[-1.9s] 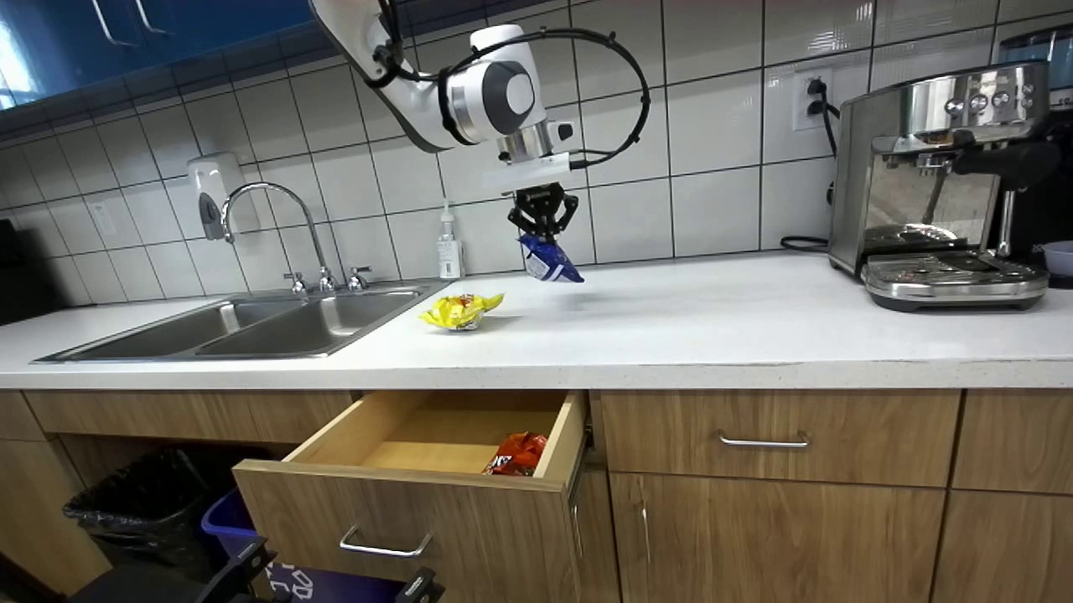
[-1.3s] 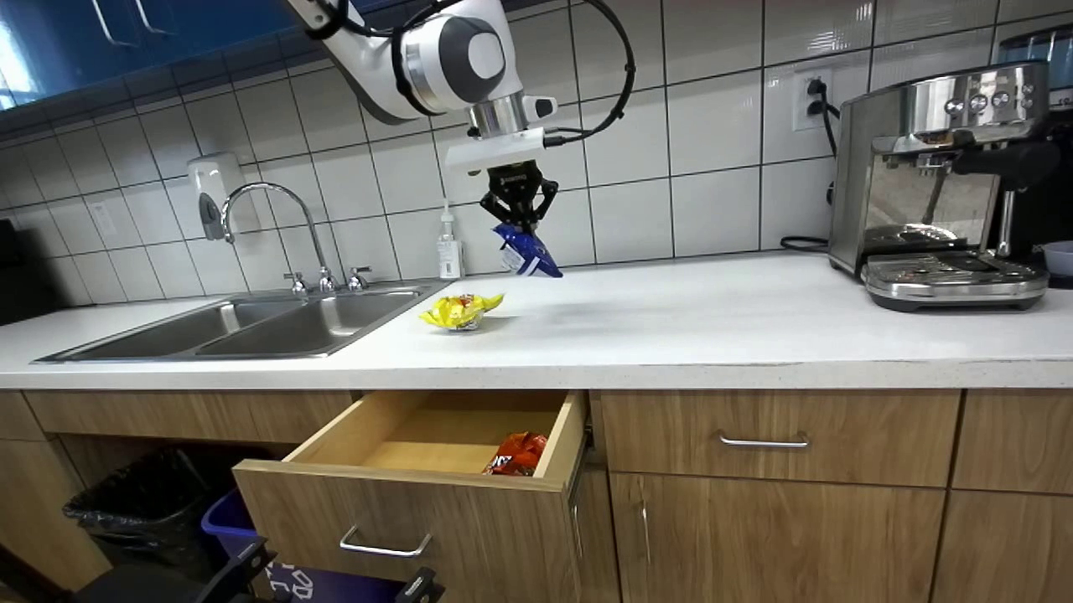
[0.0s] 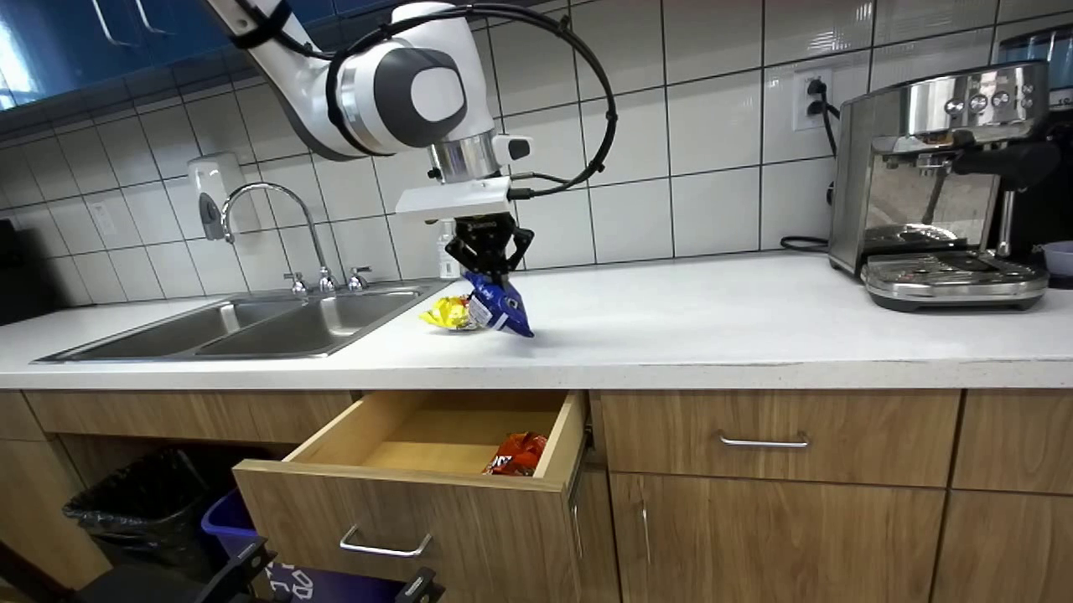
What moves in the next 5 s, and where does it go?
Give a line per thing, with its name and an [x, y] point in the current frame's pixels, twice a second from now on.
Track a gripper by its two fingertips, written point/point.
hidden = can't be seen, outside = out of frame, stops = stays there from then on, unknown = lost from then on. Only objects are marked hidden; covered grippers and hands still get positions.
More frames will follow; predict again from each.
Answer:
blue chip bag: [498, 305] [477, 311] [458, 323] [441, 345] [431, 373] [435, 397] [446, 415] [440, 436] [435, 456] stops
gripper: [504, 296]/[503, 296] [484, 298]/[483, 298] [465, 311]/[464, 311] [449, 335]/[448, 335] [439, 360]/[438, 360] [443, 383]/[442, 383] [453, 402]/[452, 402] [459, 409]/[458, 410] [472, 413]/[453, 416] [490, 402]/[436, 410] [492, 377]/[432, 387]

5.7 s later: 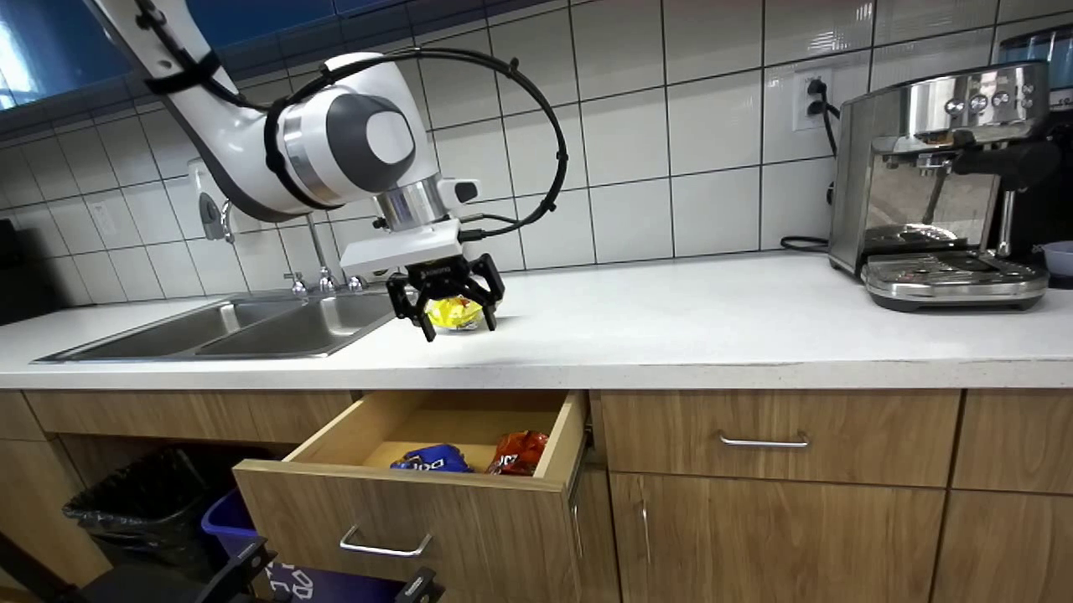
gripper: [490, 327]/[434, 339] [485, 299]/[431, 311] [479, 277]/[427, 290] [474, 273]/[424, 286] [474, 274]/[424, 287] [474, 273]/[424, 286] [475, 272]/[427, 287] [496, 270]/[451, 287] [502, 279]/[462, 298] [491, 283]/[453, 302] [483, 292]/[464, 302]

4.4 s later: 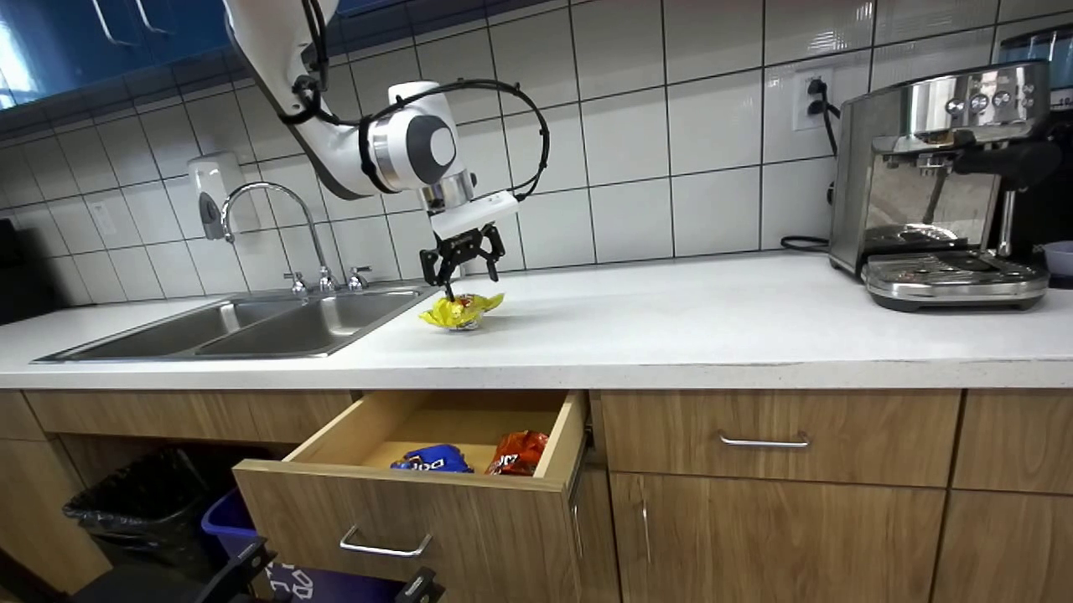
yellow chip bag: [459, 312] [461, 310] [462, 303] [463, 296] [464, 288] [450, 292] [433, 297] [420, 301] [402, 315] [390, 333] [387, 356]
gripper: [493, 282]/[454, 302] [485, 290]/[461, 303] [475, 298]/[473, 298] [476, 296]/[475, 296] [473, 279]/[472, 279] [459, 281]/[458, 281] [441, 285]/[441, 286] [429, 290]/[429, 290] [409, 305]/[409, 305] [402, 322]/[401, 322] [397, 343]/[397, 343]

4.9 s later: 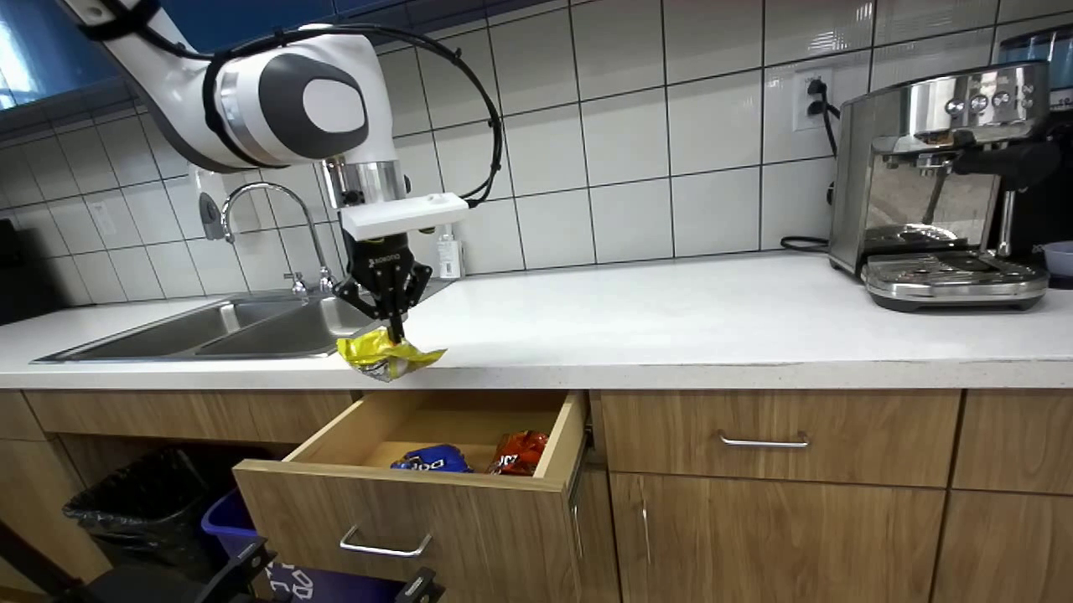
yellow chip bag: [387, 353] [386, 373] [379, 391] [378, 402] [384, 408] [386, 432] [384, 457] stops
gripper: [398, 341]/[397, 341] [393, 357]/[392, 357] [386, 374]/[386, 374] [388, 383]/[387, 384] [395, 390]/[395, 391] [401, 390]/[387, 400] [413, 371]/[372, 399] [420, 351]/[369, 380] [425, 324]/[372, 352] [425, 316]/[369, 340] [425, 316]/[369, 340]

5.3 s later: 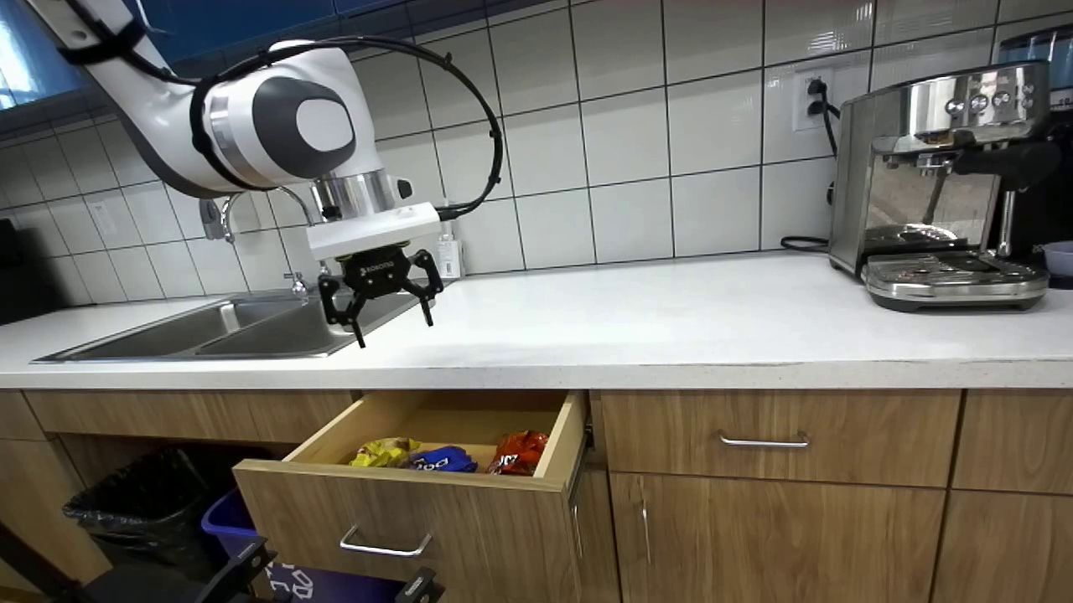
gripper: [426, 324]/[366, 345] [425, 329]/[362, 343] [413, 329]/[349, 339] [413, 329]/[348, 339] [407, 339]/[341, 345] [404, 343]/[338, 346] [394, 368]/[323, 368] [375, 391]/[301, 388] [373, 423]/[297, 417] [387, 450]/[306, 448] [390, 481]/[306, 479]

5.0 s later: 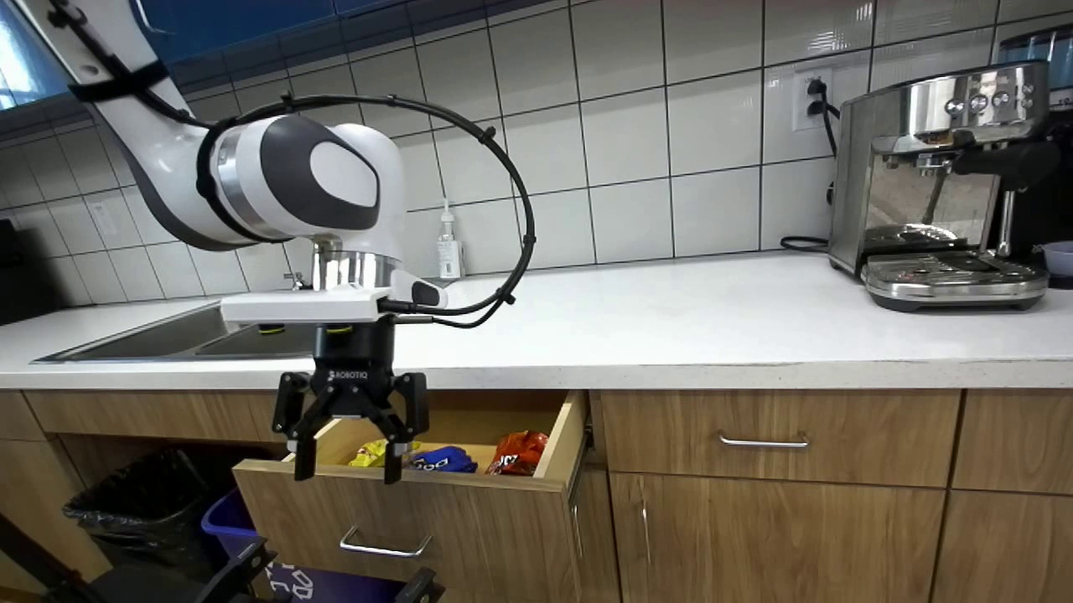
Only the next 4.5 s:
blue chip bag: [439, 464] [439, 464] [439, 464] [448, 453] [454, 446] [458, 442] [461, 439] [461, 439] [467, 432] hidden
yellow chip bag: [384, 457] [384, 457] [384, 457] [396, 447] [404, 441] [407, 437] [412, 434] [412, 434] [420, 427] [426, 421]
red chip bag: [516, 457] [516, 457] [516, 457] [523, 445] [528, 439] [530, 434] [533, 431] [533, 430] [536, 423] [539, 418]
wooden drawer with metal handle: [419, 489] [419, 489] [419, 489] [428, 479] [434, 471] [437, 468] [440, 464] [441, 464] [447, 457] [453, 451]
gripper: [390, 481]/[306, 479] [394, 511]/[311, 509] [412, 520]/[334, 522] [428, 502]/[356, 505] [437, 487]/[369, 489] [440, 478]/[375, 478] [445, 466]/[383, 466] [446, 465]/[384, 464] [453, 447]/[394, 445] [460, 430]/[403, 429]

